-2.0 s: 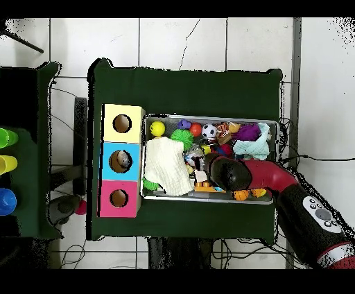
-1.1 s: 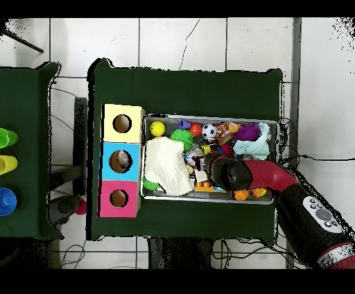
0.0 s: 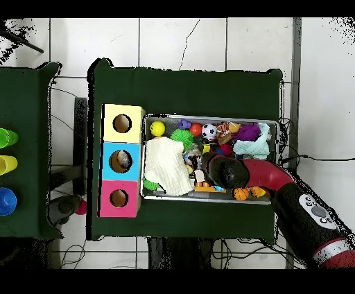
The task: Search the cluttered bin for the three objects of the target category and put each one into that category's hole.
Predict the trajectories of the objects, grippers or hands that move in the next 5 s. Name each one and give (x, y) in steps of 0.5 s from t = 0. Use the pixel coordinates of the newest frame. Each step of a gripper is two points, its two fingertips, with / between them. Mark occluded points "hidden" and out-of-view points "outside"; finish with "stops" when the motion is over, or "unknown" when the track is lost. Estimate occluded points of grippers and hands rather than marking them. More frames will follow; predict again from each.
plastic-wrapped soccer ball: (193, 157) (193, 157) (192, 157) (192, 157) (192, 156) (192, 156) (192, 154) (190, 150) (189, 147) (188, 144) (185, 143)
gripper: (193, 157)/(202, 155) (191, 156)/(200, 155) (189, 151)/(198, 149) (190, 150)/(198, 149) (190, 150)/(198, 150) (191, 152)/(197, 151) (191, 152)/(195, 152) (193, 148)/(196, 148) (196, 145)/(200, 145) (196, 143)/(200, 143) (193, 142)/(197, 142)

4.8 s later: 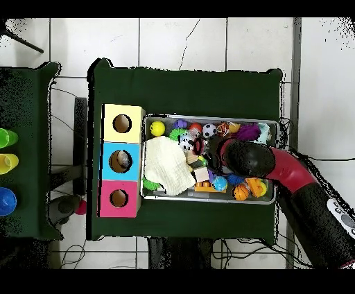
plastic-wrapped soccer ball: (187, 143) (182, 143) (174, 148) (149, 150) (129, 153) (126, 153) (130, 152) (134, 152) (129, 155) (121, 159) (121, 160)
gripper: (195, 142)/(199, 142) (189, 143)/(193, 143) (180, 148)/(183, 148) (155, 149)/(159, 149) (134, 150)/(139, 149) (129, 151)/(134, 150) (135, 151)/(139, 150) (141, 149)/(146, 148) (136, 156)/(141, 155) (124, 165)/(129, 164) (125, 169)/(130, 168)

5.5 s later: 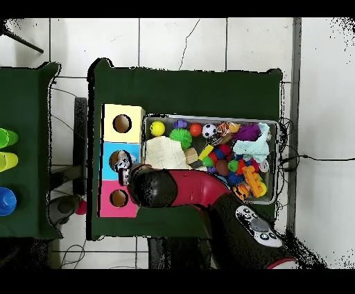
gripper: (130, 169)/(135, 169) (130, 165)/(134, 164) (129, 167)/(134, 166) (128, 168)/(132, 167) (122, 169)/(127, 169) (121, 168)/(129, 167) (117, 170)/(128, 168) (117, 171)/(129, 169) (121, 172)/(132, 170) (125, 172)/(136, 170) (124, 174)/(136, 173)

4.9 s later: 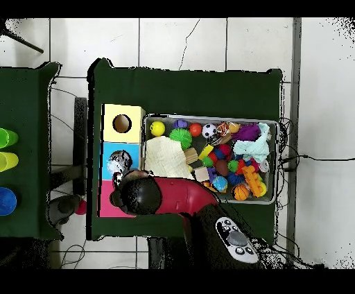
gripper: (125, 173)/(137, 172) (123, 171)/(135, 170) (129, 166)/(129, 166) (128, 161)/(128, 161) (127, 157)/(127, 157) (123, 159)/(123, 159) (121, 157)/(121, 157) (122, 155)/(122, 155) (123, 156)/(123, 156) (127, 156)/(127, 156) (130, 156)/(130, 156)

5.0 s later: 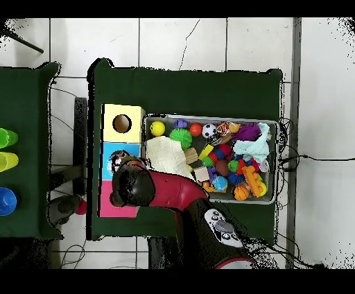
gripper: (130, 156)/(130, 156) (129, 156)/(129, 156) (130, 157)/(130, 157) (134, 155)/(134, 155) (134, 155)/(134, 155) (148, 153)/(148, 153) (176, 151)/(176, 151) (204, 148)/(204, 148) (218, 144)/(218, 144) (230, 141)/(230, 141) (242, 135)/(242, 135)

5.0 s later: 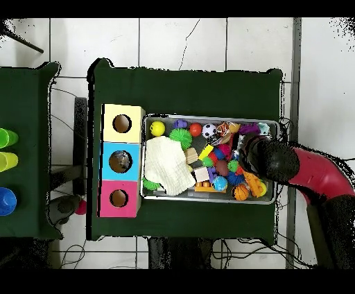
gripper: (242, 135)/(242, 135) (255, 129)/(255, 129) (266, 129)/(266, 129) (261, 133)/(261, 133) (255, 143)/(255, 143) (249, 151)/(260, 150) (249, 152)/(261, 150) (254, 148)/(265, 146) (256, 143)/(267, 141) (249, 146)/(260, 144) (244, 150)/(254, 147)

